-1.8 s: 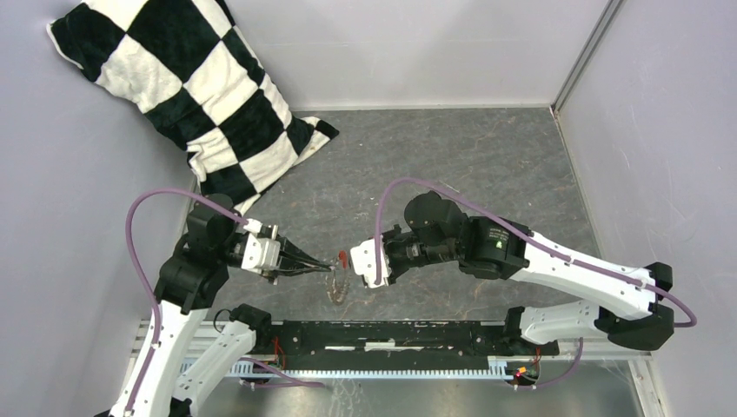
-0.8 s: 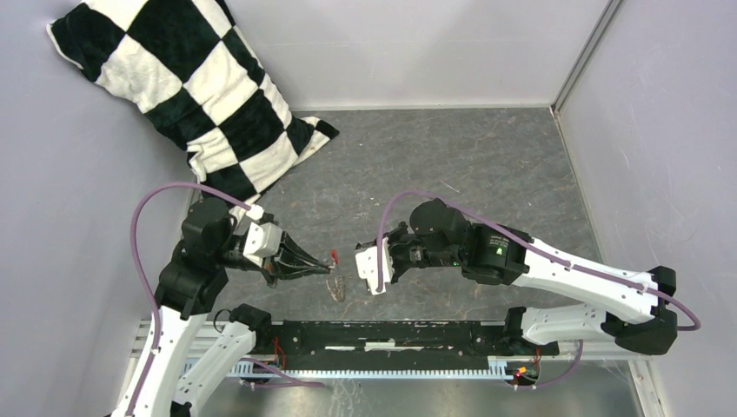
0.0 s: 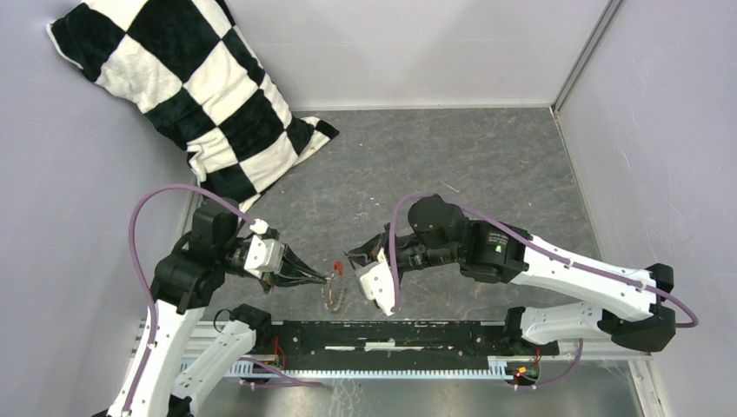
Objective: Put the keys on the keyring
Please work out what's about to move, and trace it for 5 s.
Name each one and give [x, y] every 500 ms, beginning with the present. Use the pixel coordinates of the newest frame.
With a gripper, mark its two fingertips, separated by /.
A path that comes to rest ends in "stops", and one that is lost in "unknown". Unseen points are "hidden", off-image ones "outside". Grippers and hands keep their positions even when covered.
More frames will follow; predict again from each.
small metal key: [349, 258] [336, 276] [334, 279] stops
robot's right gripper: [348, 255]/[348, 255] [338, 276]/[338, 276] [335, 278]/[335, 278] [332, 283]/[332, 283] [333, 282]/[333, 282] [334, 281]/[334, 281] [336, 280]/[336, 280] [335, 281]/[335, 281] stops

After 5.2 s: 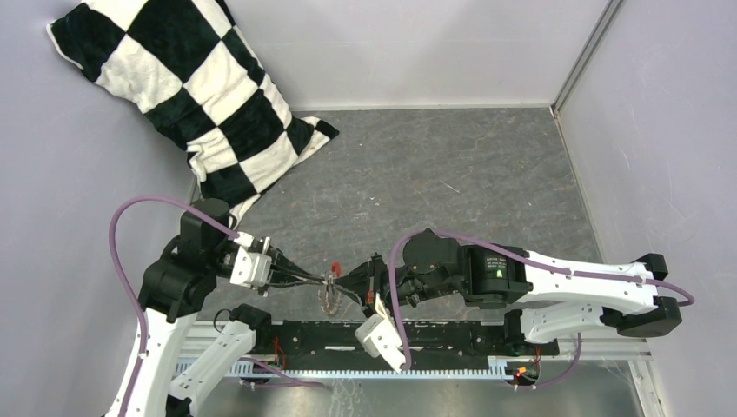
metal keyring holder with red grip: [330, 290] [329, 289] [329, 288] [332, 287] [330, 288] [331, 288] [334, 275] [348, 280] [343, 292] [338, 305] [339, 308]
small metal key: [332, 281] [332, 280] [330, 279] [330, 276] [331, 272] [341, 276] [340, 255] [371, 252] [356, 250] [359, 253] [355, 262]
robot's left gripper: [324, 280]/[324, 280] [324, 279]/[324, 279] [324, 279]/[324, 279] [324, 279]/[324, 279] [324, 279]/[324, 279] [324, 281]/[324, 281] [331, 270]/[331, 270] [339, 267]/[339, 267] [336, 275]/[336, 275] [329, 287]/[329, 287] [327, 292]/[327, 292]
robot's right gripper: [333, 285]/[333, 285] [332, 284]/[332, 284] [330, 283]/[330, 283] [332, 278]/[332, 278] [334, 273]/[334, 273] [343, 276]/[343, 276] [347, 242]/[347, 242] [371, 247]/[371, 247] [357, 248]/[357, 248] [358, 253]/[358, 253] [358, 258]/[358, 258]

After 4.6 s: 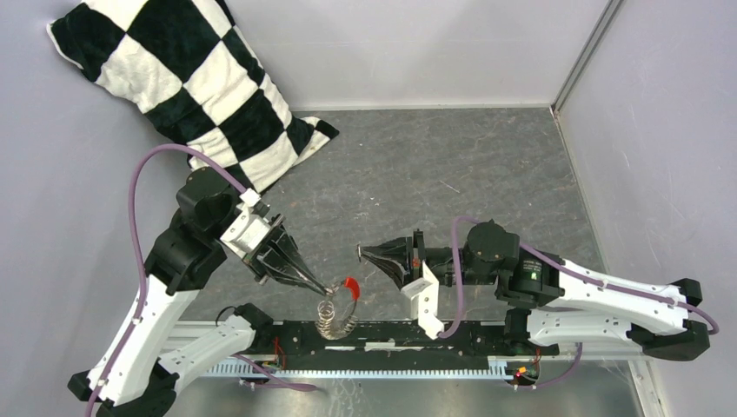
small metal key: [359, 253] [353, 265] [348, 279] [347, 290] stops
robot's right gripper: [359, 252]/[359, 252] [357, 262]/[357, 262] [350, 282]/[350, 282] [347, 292]/[347, 292] [347, 293]/[347, 293] [346, 289]/[346, 289] [346, 288]/[346, 288] [344, 288]/[344, 288] [345, 283]/[345, 283] [349, 285]/[349, 285] [348, 288]/[348, 288]

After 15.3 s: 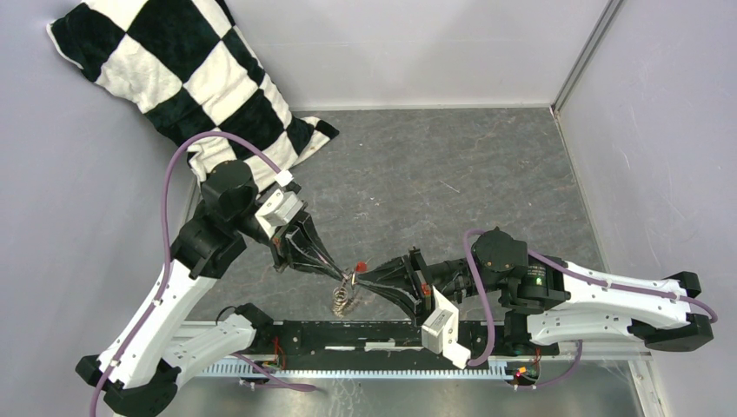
metal keyring holder with red grip: [349, 290] [349, 289] [348, 290] [344, 294] [339, 294] [333, 286] [338, 284] [341, 274] [340, 278] stops
small metal key: [352, 279] [352, 278] [351, 278] [346, 278] [335, 278] [331, 272] [332, 270] [336, 267] [336, 268] [335, 270] [330, 271]
robot's left gripper: [344, 275]/[344, 275] [343, 277]/[343, 277] [343, 279]/[343, 279] [340, 282]/[340, 282] [334, 284]/[334, 284] [333, 268]/[330, 280] [333, 262]/[329, 282] [335, 268]/[333, 278] [334, 266]/[334, 271] [334, 267]/[334, 267] [332, 264]/[332, 264]
robot's right gripper: [354, 281]/[354, 281] [353, 279]/[353, 279] [352, 279]/[352, 279] [345, 280]/[345, 280] [334, 277]/[334, 277] [332, 273]/[332, 273] stops

